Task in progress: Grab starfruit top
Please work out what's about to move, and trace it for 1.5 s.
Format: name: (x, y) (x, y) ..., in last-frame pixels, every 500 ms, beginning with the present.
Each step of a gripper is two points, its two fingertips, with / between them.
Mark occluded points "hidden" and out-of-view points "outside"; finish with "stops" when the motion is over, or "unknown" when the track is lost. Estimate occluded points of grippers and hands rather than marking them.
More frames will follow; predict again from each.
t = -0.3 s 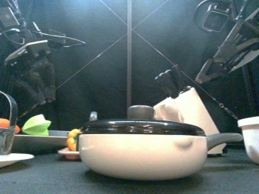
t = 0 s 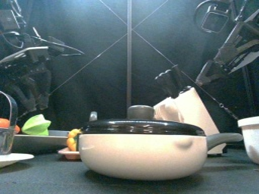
left gripper: (32, 111)/(43, 109) (27, 118)/(39, 116) (21, 126)/(38, 123) (30, 129)/(48, 126)

